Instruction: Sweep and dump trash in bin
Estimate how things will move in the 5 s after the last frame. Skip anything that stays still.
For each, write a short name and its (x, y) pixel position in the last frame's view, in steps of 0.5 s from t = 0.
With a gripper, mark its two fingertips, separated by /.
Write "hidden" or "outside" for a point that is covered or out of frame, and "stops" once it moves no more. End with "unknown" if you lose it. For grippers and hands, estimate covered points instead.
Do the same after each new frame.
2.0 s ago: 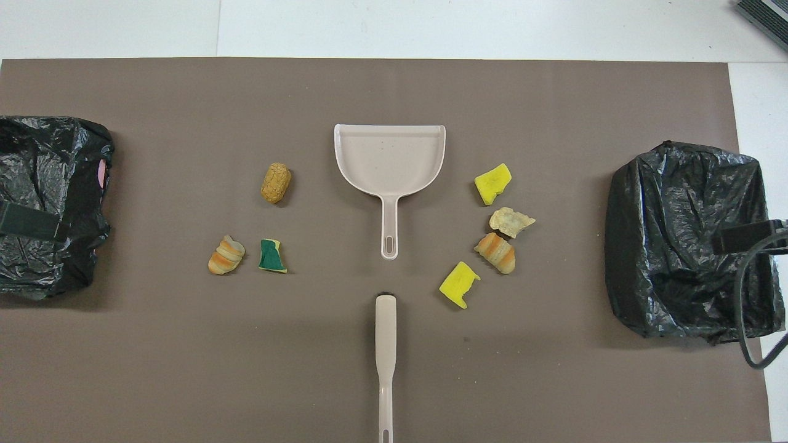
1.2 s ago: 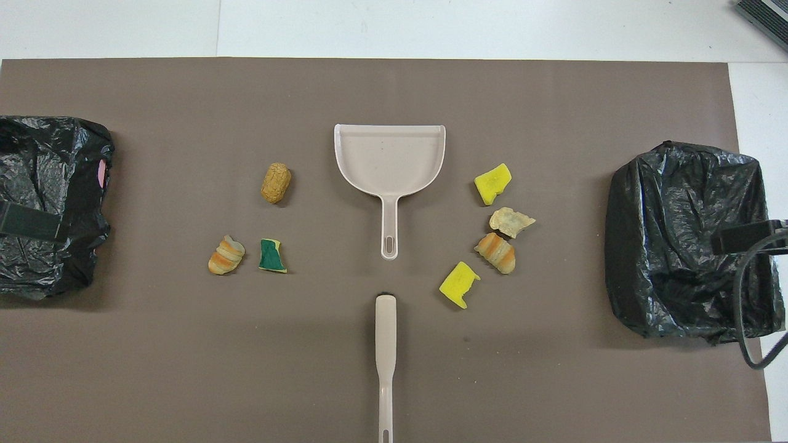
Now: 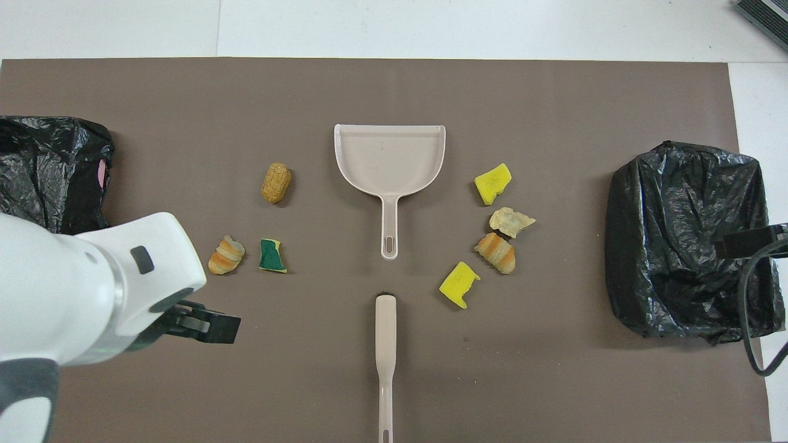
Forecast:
beige hand brush: (385, 362) (385, 362) (385, 362) (385, 362) (385, 362) (383, 360) (341, 331) (256, 292) (188, 270) (172, 279) (175, 291)
robot's left gripper: (227, 324)/(157, 306) (337, 366)/(275, 356) (392, 394)/(339, 390) (404, 406)/(356, 400) (403, 407)/(358, 401) (387, 403)/(374, 402) (346, 369)/(332, 368) (266, 327)/(251, 327) (194, 304)/(179, 308) (185, 316)/(171, 320) (187, 325)/(172, 328)
robot's right gripper: outside/(722, 249) outside/(725, 249) outside/(728, 250) outside/(727, 254) (766, 250)/(696, 254) (678, 230)/(613, 233) (583, 209)/(525, 203) (499, 204)/(446, 194) (434, 220)/(386, 211) (412, 225)/(366, 223) (416, 222)/(373, 219)

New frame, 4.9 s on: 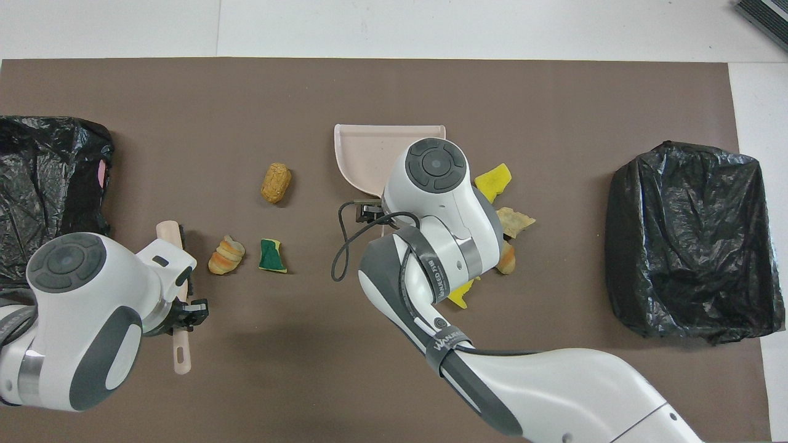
beige dustpan: (389, 167) (389, 167) (375, 168) (366, 170) (389, 188) (404, 224) (394, 253) (379, 265) stops
beige hand brush: (175, 290) (176, 294) (186, 301) (220, 309) (246, 296) (251, 294) (250, 291) (274, 288) (314, 302) (322, 301) (280, 260)
striped croissant piece: (227, 256) (227, 256) (227, 256) (233, 254) (252, 240) (259, 235) (263, 233) (292, 226) (331, 223) (351, 224) (351, 224)
green and yellow sponge piece: (272, 256) (272, 256) (272, 256) (272, 256) (275, 255) (276, 255) (277, 255) (302, 256) (343, 267) (359, 277) (351, 277)
robot's left gripper: (187, 324)/(172, 327) (187, 326)/(172, 329) (195, 332)/(181, 336) (238, 341)/(224, 347) (273, 322)/(260, 328) (274, 324)/(261, 329) (256, 324)/(243, 328) (284, 317)/(271, 318) (330, 337)/(317, 336) (333, 348)/(319, 346) (283, 303)/(270, 301)
robot's right gripper: (417, 223)/(373, 220) (403, 222)/(381, 221) (396, 222)/(381, 223) (402, 220)/(388, 226) (460, 216)/(449, 228) (476, 235)/(472, 250) (459, 257)/(456, 272) (443, 270)/(439, 286) stops

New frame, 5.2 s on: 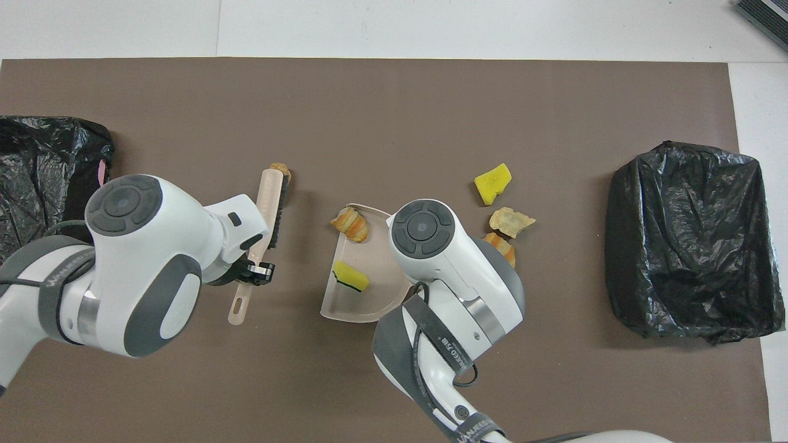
beige dustpan: (376, 266) (376, 266) (376, 266) (376, 266) (376, 266) (376, 266) (376, 266) (380, 260) (440, 212) (523, 178) (655, 175)
beige hand brush: (257, 237) (227, 181) (225, 177) (265, 210) (309, 260) (327, 274) (314, 276) (279, 293) (306, 340) (339, 377) (358, 391)
brown bread roll: (276, 182) (276, 182) (279, 184) (301, 200) (346, 247) (357, 262) (357, 262) (361, 255) (416, 207) (497, 174) (628, 170)
striped croissant piece: (351, 224) (352, 223) (352, 221) (354, 222) (372, 231) (378, 236) (378, 236) (383, 229) (444, 182) (527, 149) (656, 145)
green and yellow sponge piece: (351, 277) (351, 276) (350, 274) (350, 274) (357, 289) (361, 297) (361, 297) (364, 289) (416, 246) (491, 216) (617, 213)
robot's left gripper: (257, 278)/(244, 276) (212, 217)/(200, 213) (210, 208)/(198, 203) (249, 242)/(238, 236) (300, 296)/(288, 291) (321, 309)/(309, 305) (317, 312)/(303, 311) (285, 333)/(270, 334) (298, 372)/(283, 372) (352, 424)/(338, 424) (365, 434)/(351, 434)
robot's right gripper: (442, 273)/(438, 288) (441, 276)/(436, 291) (441, 276)/(436, 291) (441, 276)/(436, 291) (441, 277)/(436, 291) (441, 277)/(436, 291) (441, 277)/(436, 291) (446, 270)/(441, 284) (495, 231)/(488, 246) (612, 204)/(604, 220) (753, 210)/(745, 226)

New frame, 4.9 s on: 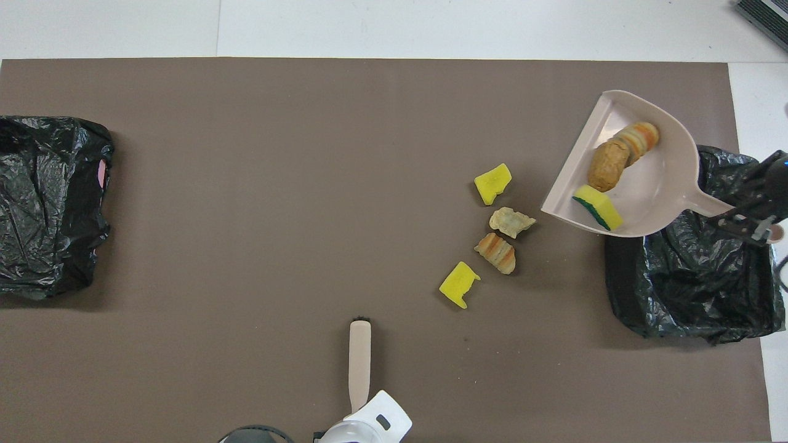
beige dustpan: (635, 170) (737, 195) (774, 196) (774, 194) (778, 196) (783, 215) (754, 212) (697, 185) (583, 189) (479, 201) (403, 193)
brown bread roll: (608, 165) (711, 192) (736, 197) (698, 202) (673, 203) (674, 203) hidden hidden hidden (674, 203) (674, 203)
striped croissant piece: (637, 140) (739, 164) (763, 168) (726, 174) (695, 180) (694, 180) hidden hidden hidden (694, 180) (694, 180)
green and yellow sponge piece: (597, 208) (702, 234) (742, 237) (735, 240) (718, 241) (720, 242) hidden hidden hidden (726, 242) (726, 242)
robot's left gripper: (364, 433)/(351, 433) (368, 439)/(354, 440) (372, 439)/(354, 441) (380, 429)/(344, 432) (363, 365)/(312, 364) (286, 259)/(226, 255) (180, 211)/(110, 207) (115, 219)/(40, 211) (93, 212)/(17, 204) (91, 211)/(14, 202) (97, 214)/(20, 204)
robot's right gripper: (727, 206)/(720, 222) outside outside outside outside outside outside outside/(770, 253) (633, 262)/(611, 268) (491, 267)/(471, 268) (387, 254)/(370, 251)

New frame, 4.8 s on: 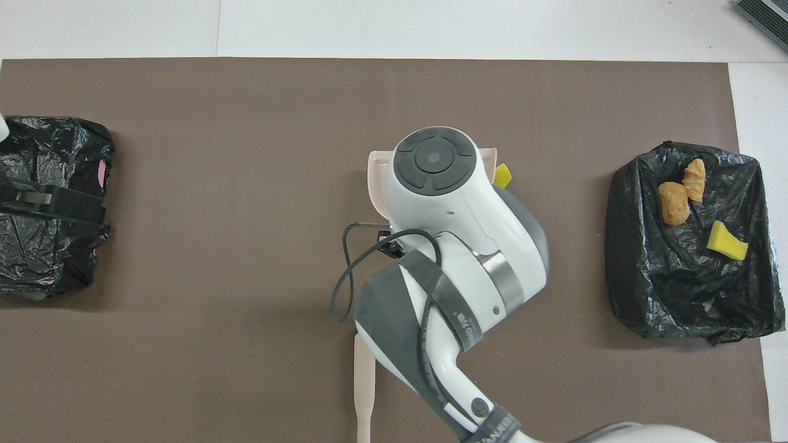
beige dustpan: (431, 197) (376, 189) (361, 185) (355, 183) (355, 183) (355, 183) (355, 183) (355, 183) (355, 183) (357, 182) (357, 176)
robot's left gripper: (95, 214)/(18, 204) (90, 215)/(14, 206) (86, 215)/(9, 206) (87, 215)/(10, 206) (95, 212)/(19, 203) (178, 196)/(112, 184) (280, 206)/(224, 198) (345, 229)/(297, 219) (357, 236)/(313, 227) (351, 235)/(329, 230) (339, 230)/(324, 224)
robot's right gripper: (434, 260)/(416, 258) (366, 246)/(350, 243) (351, 240)/(336, 238) (364, 241)/(326, 236) (400, 260)/(345, 254) (409, 372)/(349, 371) (398, 429)/(344, 423) outside/(337, 442) outside outside outside

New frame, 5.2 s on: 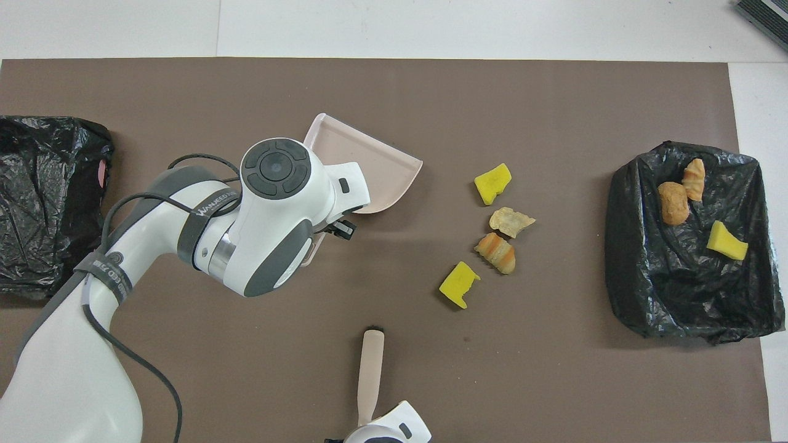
beige dustpan: (356, 172) (353, 179) (353, 195) (352, 218) (360, 261) (370, 292) (379, 309) stops
beige hand brush: (368, 395) (410, 382) (484, 336) (557, 262) (559, 224) (531, 229) (491, 258) (459, 299) (457, 325) (507, 314) (540, 308)
yellow sponge piece: (492, 183) (492, 183) (492, 183) (492, 183) (492, 183) (477, 194) (440, 223) (405, 258) (390, 272) stops
pale pastry scrap: (511, 221) (511, 221) (511, 221) (511, 221) (511, 221) (499, 223) (463, 248) (426, 285) (411, 305) (421, 305) (431, 304)
striped croissant piece: (496, 252) (496, 252) (496, 252) (496, 252) (496, 252) (493, 252) (479, 281) hidden (490, 300) stops
yellow sponge piece: (458, 284) (458, 284) (458, 284) (458, 284) (458, 284) (458, 284) (446, 302) hidden (477, 331) stops
robot's left gripper: (330, 225)/(316, 218) (316, 225)/(304, 216) (307, 234)/(297, 222) (294, 241)/(288, 227) (301, 280)/(298, 264) (312, 325)/(305, 311) (328, 349)/(320, 334) (327, 356)/(320, 342) (326, 355)/(319, 340) (325, 354)/(319, 340) (330, 360)/(323, 345)
robot's right gripper: outside (404, 437)/(390, 434) (499, 391)/(483, 390) (582, 304)/(567, 306) (579, 247)/(565, 251) (554, 259)/(542, 265) (519, 291)/(507, 296) (480, 339)/(469, 344) (473, 368)/(462, 372) (532, 353)/(519, 354) (564, 369)/(551, 370)

